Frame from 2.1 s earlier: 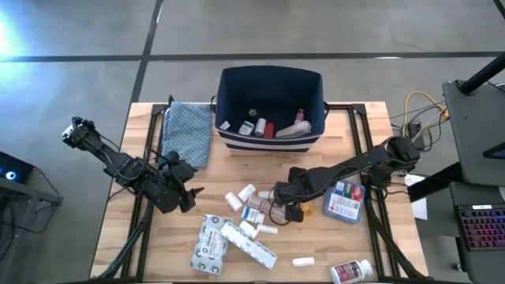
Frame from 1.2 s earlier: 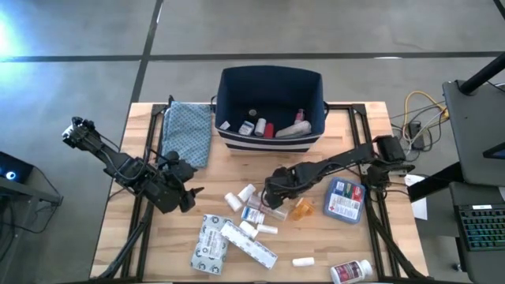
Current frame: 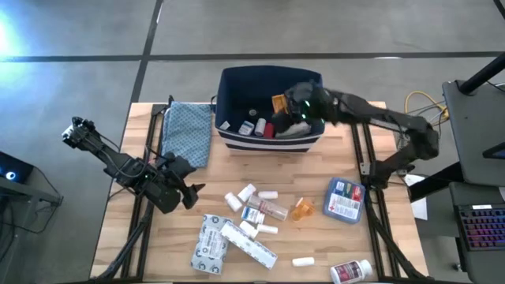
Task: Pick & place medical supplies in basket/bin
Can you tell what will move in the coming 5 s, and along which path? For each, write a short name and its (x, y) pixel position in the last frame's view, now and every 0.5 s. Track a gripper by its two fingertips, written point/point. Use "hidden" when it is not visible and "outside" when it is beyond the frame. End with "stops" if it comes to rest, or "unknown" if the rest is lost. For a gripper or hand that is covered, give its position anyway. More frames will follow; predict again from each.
orange pill bottle: (279, 104) (275, 122) (273, 133) hidden hidden hidden hidden hidden hidden hidden hidden
small white bottle: (233, 201) (233, 201) (233, 201) (233, 201) (233, 201) hidden hidden hidden (240, 105) (242, 102) (242, 117)
robot's left gripper: (197, 170)/(205, 184) (198, 176)/(209, 183) (202, 178)/(213, 185) (207, 179)/(216, 189) (227, 173)/(229, 190) (234, 191)/(227, 205) (234, 198)/(229, 207) (226, 181)/(225, 191) (235, 82)/(243, 91) (239, 90)/(249, 107) (225, 156)/(230, 174)
robot's right gripper: (271, 117)/(279, 113) (270, 117)/(276, 108) (272, 113)/(281, 97) (273, 121)/(279, 103) (296, 138)/(301, 117) (303, 144)/(308, 123) (302, 143)/(308, 123) (296, 137)/(301, 115) (297, 134)/(302, 112) (308, 137)/(313, 114) (292, 148)/(295, 127)

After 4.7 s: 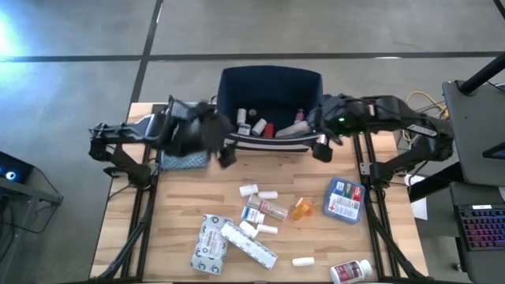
small white bottle: (249, 190) (249, 190) (249, 190) hidden (239, 176) (242, 122) (249, 112) (256, 135) stops
robot's left gripper: (228, 120)/(238, 138) (241, 172)/(243, 189) (248, 179)/(251, 195) (247, 182)/(251, 194) (236, 177)/(238, 185) (238, 100)/(245, 108) (240, 91)/(252, 108) (222, 138)/(232, 157) (209, 156)/(218, 174) (202, 154)/(211, 171) (201, 153)/(211, 170)
robot's right gripper: (301, 143)/(305, 121) (291, 149)/(294, 128) (296, 146)/(299, 125) (296, 146)/(299, 125) (293, 142)/(297, 119) (291, 137)/(294, 114) (303, 141)/(307, 119) (305, 169)/(308, 149) (316, 213)/(323, 195) (307, 214)/(315, 200) (305, 210)/(314, 194)

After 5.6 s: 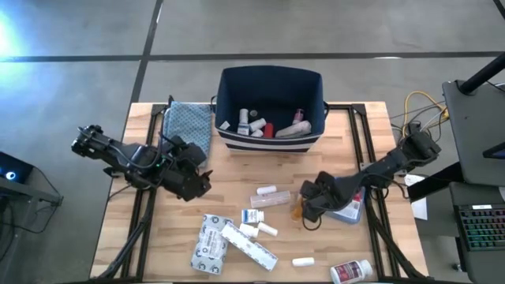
orange pill bottle: (304, 207) (302, 197) (298, 185) (286, 161) (274, 137) (267, 121) (269, 119) (270, 117) stops
robot's left gripper: (201, 153)/(212, 170) (201, 154)/(212, 170) (201, 154)/(212, 170) (200, 154)/(213, 169) (199, 159)/(213, 172) (199, 171)/(213, 181) (206, 175)/(217, 190) (204, 180)/(214, 197) stops
robot's right gripper: (305, 202)/(310, 190) (304, 195)/(308, 188) (295, 184)/(300, 179) (279, 140)/(284, 133) (268, 106)/(274, 100) (271, 115)/(279, 98) (303, 192)/(304, 171) (298, 226)/(300, 205) (296, 224)/(297, 205) (296, 221)/(297, 208) (295, 216)/(295, 207)

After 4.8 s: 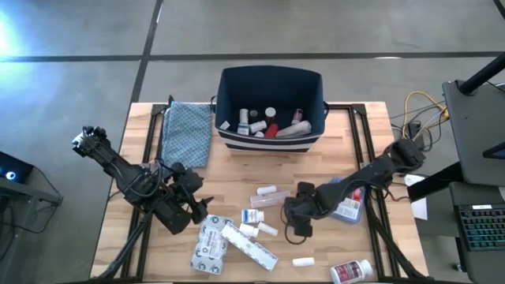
orange pill bottle: hidden hidden (279, 104) (260, 114) (255, 118) stops
robot's right gripper: (295, 218)/(296, 207) (288, 202)/(289, 193) (276, 109)/(282, 100) (264, 107)/(270, 90) (284, 177)/(281, 159) (287, 212)/(282, 195) (285, 210)/(281, 192) (281, 210)/(277, 193) (278, 211)/(277, 195) (266, 200)/(265, 191) (244, 159)/(244, 158)

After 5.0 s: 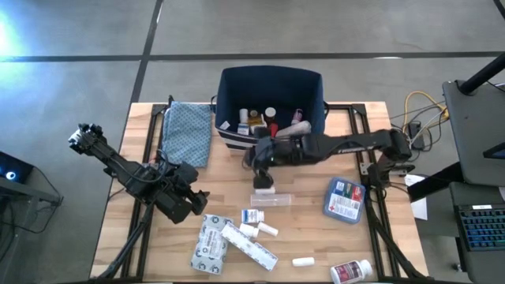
small white bottle: (243, 117) (243, 113) (241, 112) (241, 110) (242, 112) (244, 116) (241, 123) (237, 131) (233, 140) (236, 138) (239, 133)
orange pill bottle: (254, 119) (255, 116) (248, 132) (245, 134) (244, 134) (243, 134) (241, 137) (239, 142) (236, 146) (239, 144) (241, 139)
navy striped fabric basket: (270, 109) (272, 111) (272, 122) (270, 113) (270, 108) (269, 105) (267, 110) (264, 117) (261, 124) (262, 124) (264, 120)
robot's right gripper: (244, 159)/(244, 158) (271, 178)/(270, 171) (266, 184)/(264, 169) (265, 172)/(265, 157) (272, 153)/(274, 144) (268, 146)/(268, 146) (267, 154)/(267, 154) (265, 159)/(265, 159) (264, 159)/(264, 159) (268, 158)/(268, 158) (264, 152)/(265, 143)

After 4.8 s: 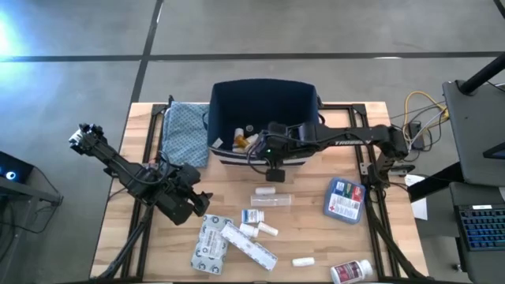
clear pinkish tube bottle: (271, 200) (271, 200) (271, 200) (271, 200) (271, 200) (271, 200) (270, 200) (261, 171) (255, 135) (264, 128) (266, 122)
robot's left gripper: (201, 181)/(213, 194) (202, 182)/(214, 194) (202, 182)/(214, 194) (205, 183)/(216, 197) (205, 188)/(215, 202) stops
robot's right gripper: (265, 156)/(265, 152) (263, 156)/(263, 143) (270, 157)/(271, 138) (297, 208)/(295, 189) (283, 214)/(285, 197) (277, 207)/(278, 191) (277, 205)/(278, 195) (268, 201)/(268, 195) (267, 117)/(271, 111) (271, 121)/(278, 105) (282, 183)/(278, 163)

